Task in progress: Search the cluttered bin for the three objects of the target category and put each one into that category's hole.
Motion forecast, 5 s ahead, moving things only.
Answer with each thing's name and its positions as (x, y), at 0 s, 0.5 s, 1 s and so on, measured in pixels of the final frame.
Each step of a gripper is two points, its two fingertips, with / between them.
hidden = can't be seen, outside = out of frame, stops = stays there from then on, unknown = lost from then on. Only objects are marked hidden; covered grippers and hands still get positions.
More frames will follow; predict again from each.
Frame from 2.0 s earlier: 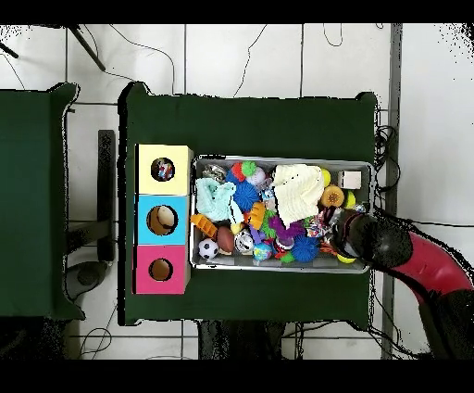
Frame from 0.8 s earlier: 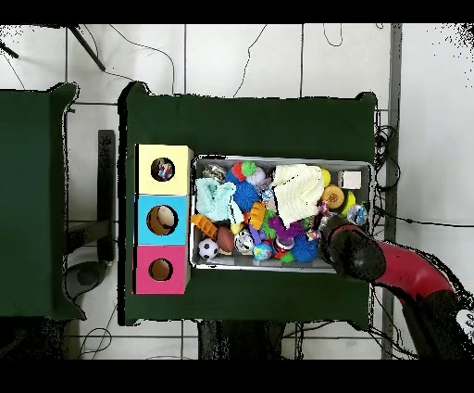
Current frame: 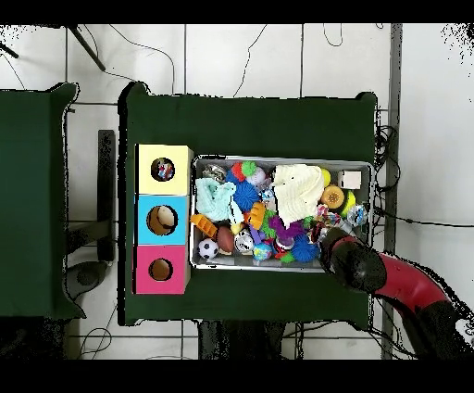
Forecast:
purple spiky ball: (286, 229) (286, 229) (283, 228) (283, 228) (283, 228) (283, 228) (282, 227) (282, 226) (282, 224) (282, 222) (284, 220)
gripper: (317, 223)/(330, 227) (316, 225)/(328, 229) (304, 226)/(317, 230) (302, 226)/(313, 229) (306, 228)/(306, 228) (305, 227)/(305, 227) (304, 227)/(304, 227) (307, 224)/(307, 224) (307, 218)/(307, 218) (307, 215)/(307, 215) (311, 207)/(311, 207)

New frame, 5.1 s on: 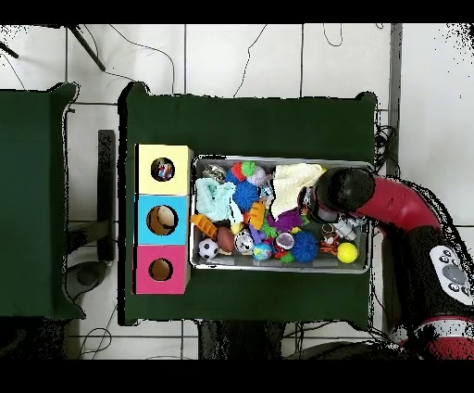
cream knitted cloth: (295, 187) (292, 186) (290, 185) (290, 183) (284, 182) (282, 179) (284, 177) (285, 176) (285, 176) (289, 177) (294, 179)
purple spiky ball: (284, 219) (284, 217) (288, 215) (309, 216) (314, 216) (312, 213) (310, 214) hidden hidden hidden (319, 217)
green spiky ball: (306, 214) (305, 209) (308, 199) (312, 189) (296, 188) hidden hidden hidden hidden hidden (295, 208)
gripper: (311, 205)/(311, 205) (315, 195)/(315, 195) (322, 185)/(322, 185) (323, 179)/(323, 179) (303, 179)/(303, 179) (272, 182)/(272, 182) (269, 190)/(269, 190) (278, 200)/(278, 200) (268, 199)/(268, 199) (246, 200)/(261, 206) (231, 202)/(244, 208)

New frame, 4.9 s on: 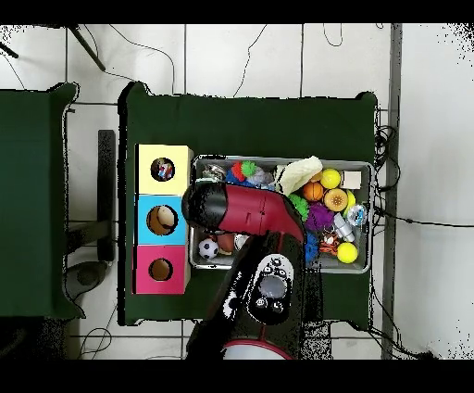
gripper: (232, 202)/(246, 209) (249, 198)/(262, 206) (301, 214)/(311, 225) (294, 228)/(306, 237) (280, 234)/(290, 240) (292, 240)/(292, 240) (292, 240)/(292, 240) (281, 241)/(281, 241) (284, 238)/(284, 238) (296, 224)/(296, 224) (308, 213)/(308, 213)

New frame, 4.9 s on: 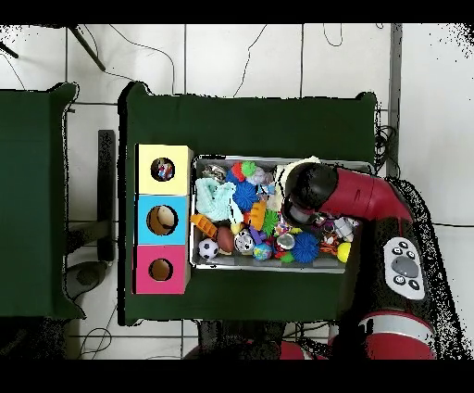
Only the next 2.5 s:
gripper: (305, 216)/(305, 216) (312, 199)/(312, 199) (335, 167)/(335, 167) (345, 152)/(345, 152) (340, 157)/(340, 157) (356, 147)/(356, 147)

